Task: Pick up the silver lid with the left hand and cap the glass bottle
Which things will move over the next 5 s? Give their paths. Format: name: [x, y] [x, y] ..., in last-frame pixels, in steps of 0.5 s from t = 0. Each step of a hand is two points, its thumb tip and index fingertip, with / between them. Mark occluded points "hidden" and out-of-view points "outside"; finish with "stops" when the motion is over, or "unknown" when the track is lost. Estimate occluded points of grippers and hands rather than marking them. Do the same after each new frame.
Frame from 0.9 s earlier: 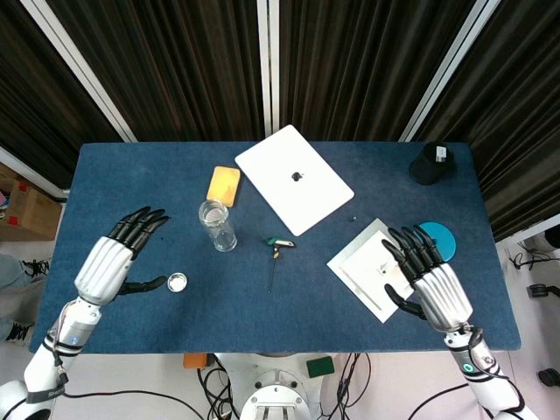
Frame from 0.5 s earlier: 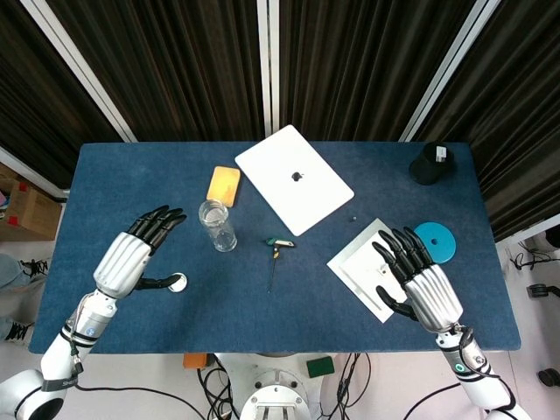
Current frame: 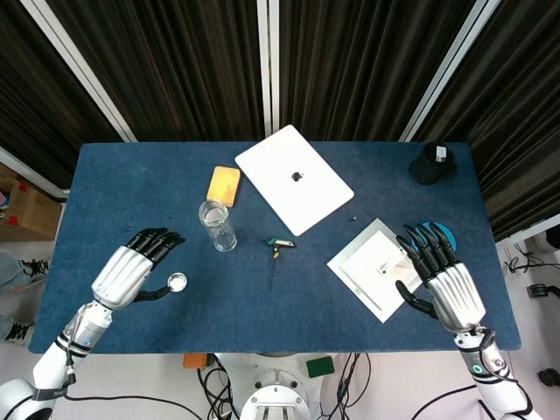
silver lid: [177, 282] [177, 282] [177, 282] [177, 282] [177, 282] [175, 282] [174, 283] [170, 279] [145, 261] [143, 218] [205, 208]
left robot hand: [171, 288]/[185, 240] [169, 289]/[183, 262] [169, 290]/[183, 275] [172, 290]/[186, 273] [173, 290]/[185, 275] [171, 290]/[184, 275] [169, 290]/[182, 276] [165, 287]/[178, 272] [141, 269]/[152, 253] [138, 226]/[149, 208] [200, 216]/[213, 198]
right robot hand: [397, 282]/[396, 236] [427, 277]/[431, 231] [443, 274]/[451, 228] [442, 275]/[450, 228] [442, 275]/[450, 228] [441, 276]/[448, 230] [440, 276]/[447, 230] [440, 276]/[447, 229] [439, 276]/[445, 231] [441, 275]/[449, 229] [446, 271]/[456, 225]

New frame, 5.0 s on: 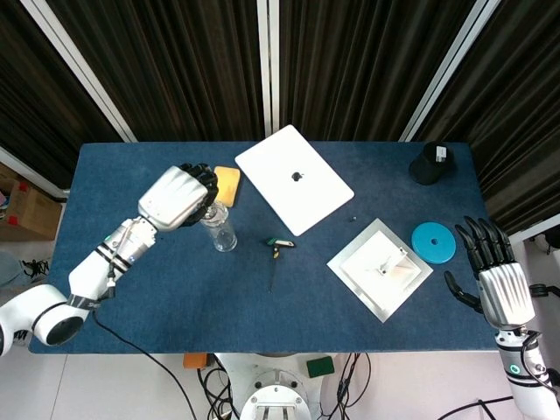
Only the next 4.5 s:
left robot hand: [200, 216]/[213, 198] [206, 213]/[220, 194] [206, 215]/[223, 193] [207, 216]/[224, 193] [207, 216]/[224, 195] [207, 216]/[227, 192] [193, 219]/[217, 183] [140, 253]/[134, 203] [105, 291]/[82, 232] [101, 316]/[80, 258]
right robot hand: [446, 271]/[456, 225] [450, 270]/[460, 223] [450, 270]/[460, 223] [450, 270]/[461, 224] [451, 271]/[461, 225] [451, 271]/[460, 225] [454, 273]/[464, 226] [470, 281]/[479, 234] [485, 292]/[492, 244] [491, 300]/[499, 252]

